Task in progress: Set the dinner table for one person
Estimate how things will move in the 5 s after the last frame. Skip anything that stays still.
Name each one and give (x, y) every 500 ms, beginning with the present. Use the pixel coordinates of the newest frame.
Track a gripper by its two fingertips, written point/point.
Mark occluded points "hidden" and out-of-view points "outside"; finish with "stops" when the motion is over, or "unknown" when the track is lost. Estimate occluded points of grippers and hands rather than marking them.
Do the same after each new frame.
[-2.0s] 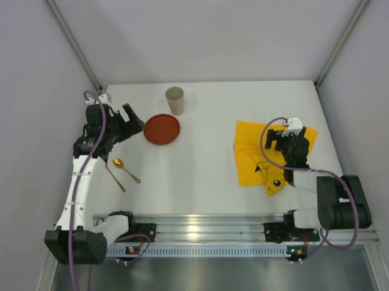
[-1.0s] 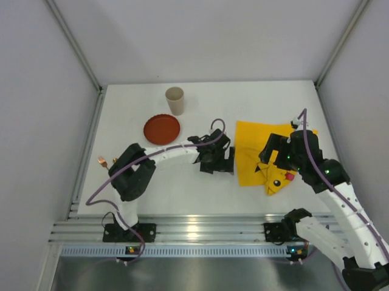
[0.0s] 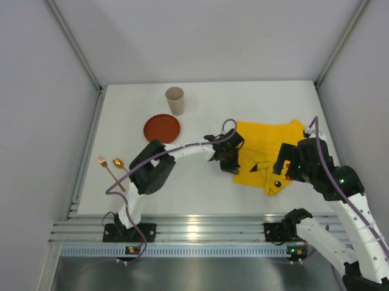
yellow Pikachu placemat: (270, 155) (224, 151) (221, 155) (222, 155) (223, 155) (224, 155) (224, 154) (228, 150) stops
robot's left gripper: (237, 171)/(237, 171) (188, 154)/(188, 154) (188, 158)/(188, 158) (185, 162)/(185, 162) (184, 161)/(184, 161) (188, 161)/(188, 161) (186, 162)/(186, 162) (173, 149)/(173, 149) (172, 165)/(172, 165) (183, 163)/(183, 163) (185, 162)/(185, 162)
robot's right gripper: (275, 165)/(300, 172) (252, 173)/(273, 180) (247, 178)/(258, 183) (250, 162)/(259, 168) (260, 162)/(265, 165) (257, 158)/(267, 164) (258, 158)/(258, 158) (289, 140)/(289, 140) (273, 138)/(291, 148) (256, 171)/(272, 180) (257, 154)/(266, 161)

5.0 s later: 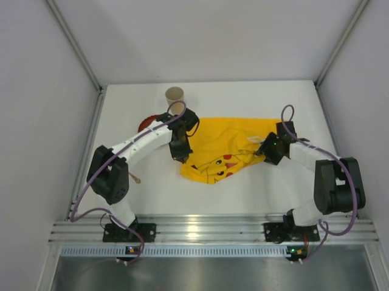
yellow Pikachu placemat: (227, 147) (228, 146) (232, 147) (241, 148) (245, 155) (243, 159) stops
robot's left gripper: (184, 162)/(184, 162) (181, 165)/(181, 165) (181, 165)/(181, 165) (180, 164)/(180, 164) (176, 171)/(182, 169) (167, 177)/(185, 173) (166, 181)/(183, 178) (160, 190)/(177, 187) (160, 191)/(176, 188) (163, 189)/(178, 186) (171, 179)/(186, 178)
robot's right gripper: (257, 153)/(265, 160) (262, 154)/(264, 156) (270, 160)/(270, 160) (299, 154)/(299, 154) (304, 169)/(318, 183) (285, 165)/(303, 180) (284, 181)/(295, 192) (287, 176)/(287, 177) (285, 183)/(286, 183) (286, 173)/(295, 185) (288, 138)/(297, 149)

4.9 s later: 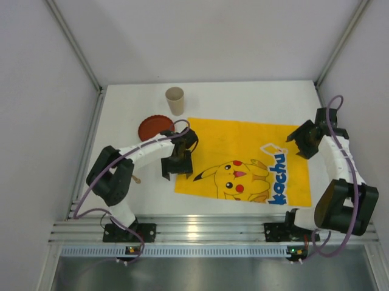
yellow Pikachu placemat: (243, 161) (244, 161) (239, 164) (228, 171) (228, 167) stops
red plate: (156, 130) (156, 130) (154, 130) (150, 132) (145, 132) (145, 132) (147, 132) (153, 133) (158, 119) (216, 148) (221, 166)
robot's left gripper: (170, 179)/(186, 177) (183, 179)/(185, 179) (178, 187)/(178, 187) (155, 202)/(172, 195) (154, 179)/(173, 173) (135, 161)/(152, 153) (131, 156)/(145, 146) (139, 145)/(140, 145) (142, 131)/(142, 131) (199, 149)/(199, 149) (199, 169)/(207, 167)
robot's right gripper: (288, 141)/(297, 153) (286, 141)/(296, 151) (272, 145)/(282, 154) (260, 148)/(269, 156) (258, 141)/(266, 148) (269, 124)/(278, 133) (276, 142)/(288, 150) (279, 150)/(292, 158) (278, 157)/(290, 165) (276, 159)/(289, 166) (275, 161)/(288, 168)

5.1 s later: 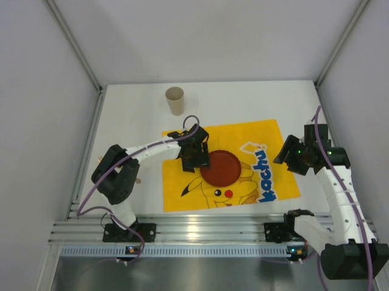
gold spoon: (126, 170) (126, 170) (126, 170) (126, 170) (126, 170) (126, 170) (126, 169) (129, 165) (131, 155) (207, 131) (254, 158)
robot's left gripper: (195, 171)/(209, 168) (171, 164)/(188, 158) (173, 167)/(188, 160) (168, 162)/(183, 155) (131, 168)/(148, 156) (119, 179)/(134, 167) (125, 174)/(137, 165) (128, 167)/(130, 165) (131, 157)/(131, 157) (213, 127)/(213, 127) (259, 161)/(259, 161)
robot's right gripper: (275, 161)/(288, 168) (274, 163)/(287, 170) (274, 164)/(287, 170) (275, 164)/(288, 170) (271, 164)/(283, 170) (266, 168)/(279, 173) (267, 168)/(280, 174) (269, 171)/(282, 176) (269, 166)/(282, 171) (269, 150)/(283, 156) (277, 163)/(291, 169)

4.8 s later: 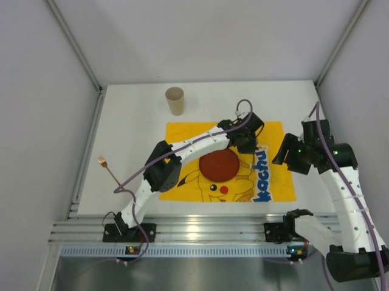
gold spoon: (253, 153) (255, 169) stops
copper fork: (111, 173) (111, 173) (111, 173) (111, 173) (111, 173) (111, 173) (112, 169) (114, 166) (128, 150) (173, 153) (182, 165)
robot's left gripper: (253, 152)/(253, 152) (257, 166)/(257, 166) (250, 166)/(260, 165) (132, 152)/(148, 142) (93, 181)/(108, 167) (105, 181)/(117, 169) (110, 170)/(112, 167) (110, 164)/(110, 164) (122, 139)/(122, 139) (175, 146)/(175, 146) (183, 162)/(183, 162)
robot's right gripper: (274, 161)/(288, 167) (279, 166)/(294, 172) (276, 169)/(291, 175) (271, 173)/(285, 178) (268, 174)/(282, 179) (267, 174)/(281, 179) (268, 167)/(282, 172) (270, 168)/(285, 173) (267, 168)/(281, 174) (266, 171)/(280, 177) (268, 169)/(282, 174)

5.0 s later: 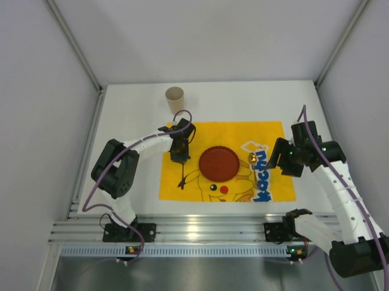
beige cup: (175, 101) (175, 101) (175, 101) (175, 102) (182, 106) (207, 120) (222, 132) (223, 142) (224, 144) (227, 149) (246, 131)
robot's left gripper: (183, 162)/(183, 162) (168, 146)/(185, 142) (162, 106)/(175, 99) (164, 104)/(171, 100) (171, 105)/(171, 105) (200, 115)/(200, 115) (216, 132)/(217, 132) (215, 134)/(215, 134) (214, 135)/(214, 135) (214, 131)/(226, 134) (203, 118)/(226, 121)
robot's right gripper: (267, 166)/(282, 172) (241, 116)/(258, 123) (255, 163)/(274, 169) (265, 168)/(286, 174) (260, 160)/(281, 165) (240, 127)/(258, 132) (226, 130)/(244, 135) (235, 139)/(241, 141) (231, 140)/(234, 141) (236, 147)/(236, 147) (256, 127)/(257, 127)

